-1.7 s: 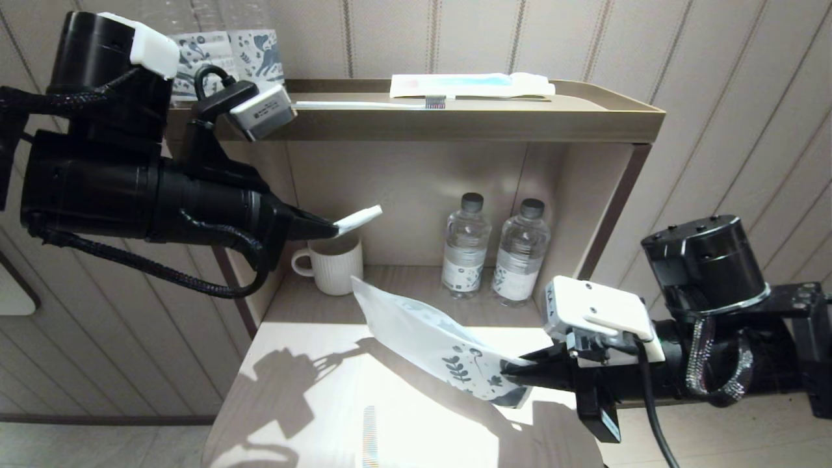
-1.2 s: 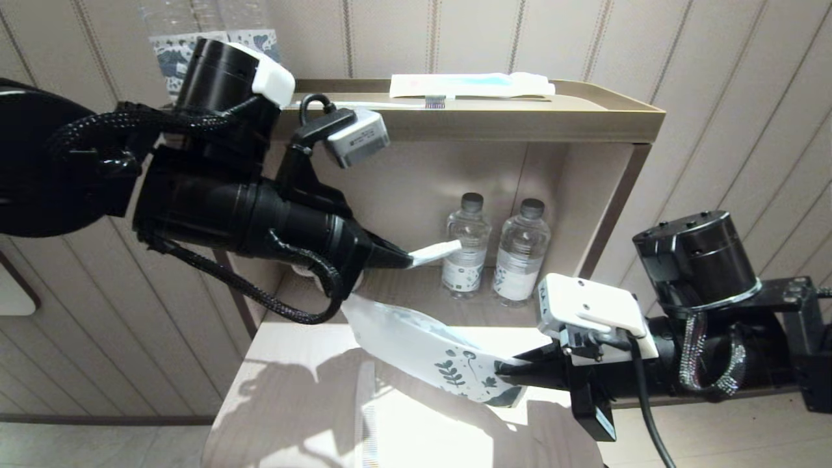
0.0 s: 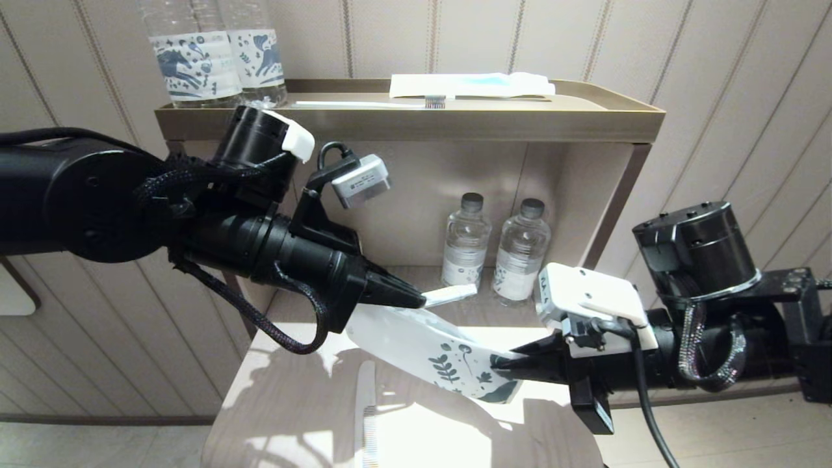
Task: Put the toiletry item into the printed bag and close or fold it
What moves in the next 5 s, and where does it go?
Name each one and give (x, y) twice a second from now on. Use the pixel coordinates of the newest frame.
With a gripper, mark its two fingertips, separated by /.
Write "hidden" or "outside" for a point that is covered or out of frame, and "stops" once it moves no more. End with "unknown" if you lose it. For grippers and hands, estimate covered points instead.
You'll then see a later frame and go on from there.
white bag with blue leaf print: (432, 351) (432, 354) (433, 356) (435, 350) (437, 342) (439, 326) (445, 310) (456, 309) (461, 310) stops
small white tube: (447, 296) (443, 305) (438, 315) (433, 321) (434, 333) hidden hidden hidden hidden hidden hidden
robot's left gripper: (422, 301)/(423, 302) (418, 307)/(418, 309) (415, 317)/(415, 319) (408, 317)/(408, 319) (406, 289)/(416, 327) (378, 282)/(408, 321) (327, 310)/(360, 342) (298, 350)/(300, 350) outside outside outside
robot's right gripper: (496, 366)/(496, 363) (496, 366)/(496, 362) (495, 365)/(496, 362) (495, 364)/(495, 361) (493, 363)/(493, 360) (495, 341)/(495, 338) (503, 329)/(503, 326) (514, 328)/(514, 325) (518, 330)/(518, 328) stops

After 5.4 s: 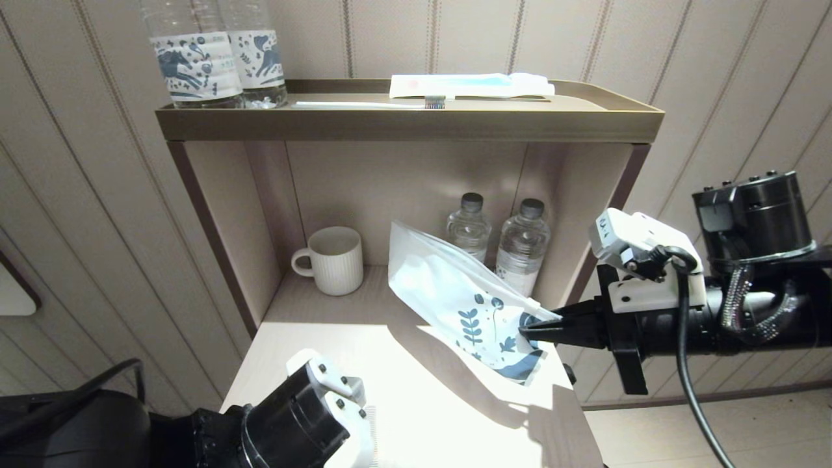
robot's left gripper: outside outside outside outside outside outside outside outside (382, 456)/(384, 456) (375, 425)/(376, 425) (368, 387)/(369, 387)

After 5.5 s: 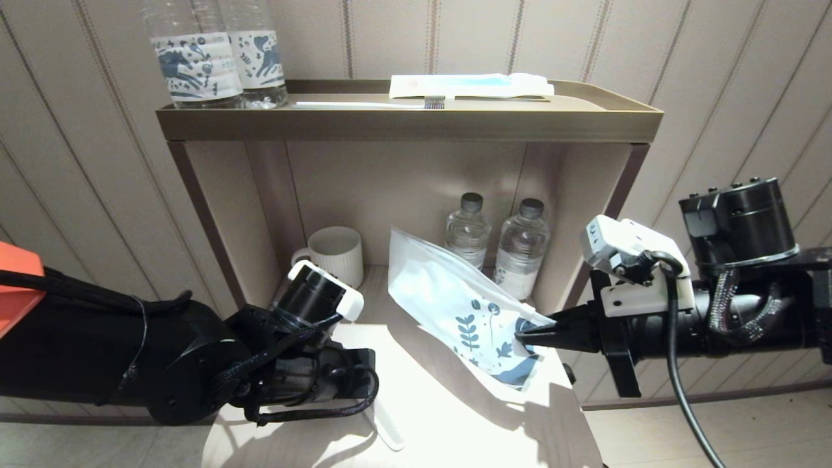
white comb: (374, 403) (363, 410) (354, 415) stops
robot's left gripper: (362, 379)/(363, 379) (371, 396)/(373, 396) (380, 392)/(381, 392) (373, 382)/(375, 382) (311, 454)/(317, 454) outside outside outside outside outside outside

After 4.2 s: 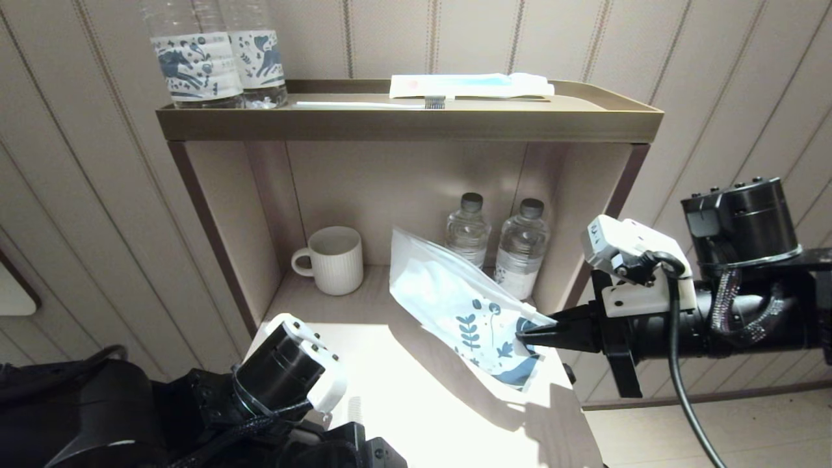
white bag with blue leaf print: (464, 312) (463, 313) (463, 315) (463, 313) (464, 312) (463, 311) (464, 315) (450, 347) (435, 380) (428, 366) (433, 338)
white comb: (354, 415) (354, 415) (354, 415) (359, 408) (364, 401) (368, 394) (344, 341) (319, 269) (330, 146) (394, 119) (395, 146)
robot's left gripper: outside outside outside outside outside outside (368, 433)/(370, 432) (326, 358)/(329, 358) (352, 250)/(354, 250) (402, 233)/(404, 234) (399, 247)/(400, 247)
robot's right gripper: (520, 333)/(520, 331) (519, 333)/(520, 331) (518, 334)/(519, 332) (518, 334)/(519, 332) (518, 334)/(519, 332) (519, 332)/(519, 329) (519, 333)/(519, 331) (510, 365)/(510, 362) (499, 403)/(499, 400) (492, 385)/(492, 382) (494, 363)/(494, 360)

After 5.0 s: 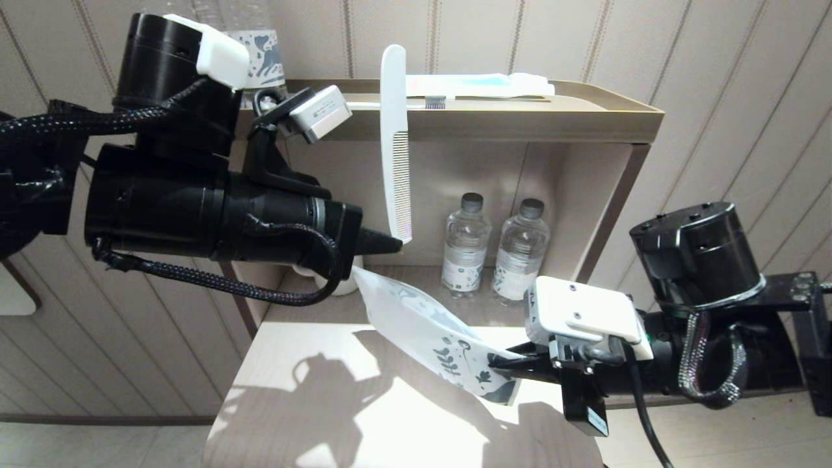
white bag with blue leaf print: (433, 338) (436, 348) (439, 359) (442, 363) (443, 373) (444, 383) (439, 388) (448, 369) (459, 358) (458, 365) (439, 395)
white comb: (395, 146) (411, 188) (428, 231) (431, 265) (431, 267) (431, 261) (432, 246) (413, 216) (390, 218) (367, 253) (342, 288)
robot's left gripper: (399, 247)/(400, 247) (420, 279)/(421, 280) (404, 314)/(405, 316) (400, 334)/(401, 336) (386, 336)/(386, 338) (386, 327)/(386, 329) (388, 313)/(389, 315) (379, 285)/(379, 287) (361, 290)/(361, 292) (314, 301)/(315, 303) (274, 302)/(274, 304)
robot's right gripper: (494, 363)/(494, 360) (497, 364)/(498, 361) (499, 371)/(499, 367) (497, 372)/(497, 368) (498, 378)/(498, 374) (495, 393)/(494, 389) (492, 408)/(492, 404) (503, 385)/(503, 381) (526, 368)/(526, 364) (527, 375)/(527, 371) (524, 412)/(524, 408)

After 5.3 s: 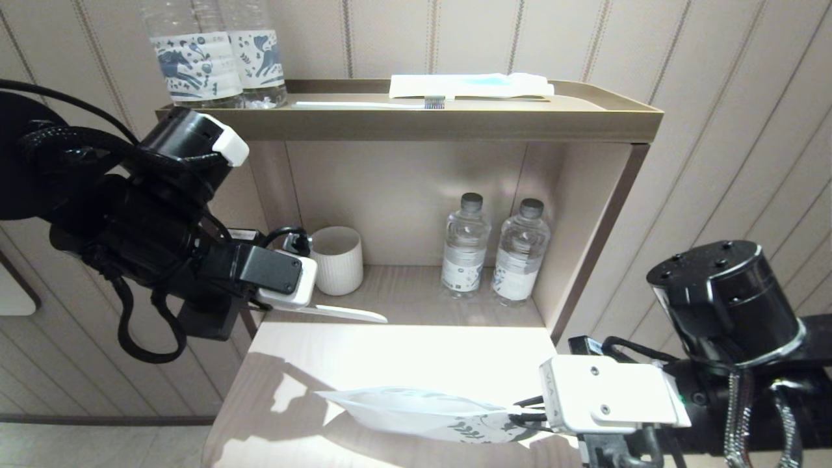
white bag with blue leaf print: (426, 415) (416, 409) (411, 368) (414, 355) (410, 348) (412, 347) (414, 343) (420, 341) (420, 329) (424, 315) (429, 306)
white comb: (325, 311) (351, 326) (364, 307) (372, 330) (379, 329) (382, 323) (390, 322) (410, 325) (417, 310) (425, 296) (432, 287)
robot's left gripper: (271, 301)/(270, 304) (291, 301)/(290, 304) (299, 277)/(298, 279) (303, 294)/(302, 296) (316, 285)/(315, 287) (311, 285)/(310, 287) (323, 275)/(322, 277) (342, 283)/(341, 285) (339, 271)/(339, 273) (341, 266)/(341, 268) (346, 251)/(346, 253)
robot's right gripper: (514, 415)/(513, 411) (503, 408)/(503, 404) (495, 361)/(495, 358) (489, 337)/(490, 334) (488, 342)/(488, 339) (490, 344)/(491, 341) (494, 340)/(495, 336) (490, 327)/(490, 324) (492, 328)/(493, 325) (494, 314)/(495, 311) (498, 301)/(499, 298)

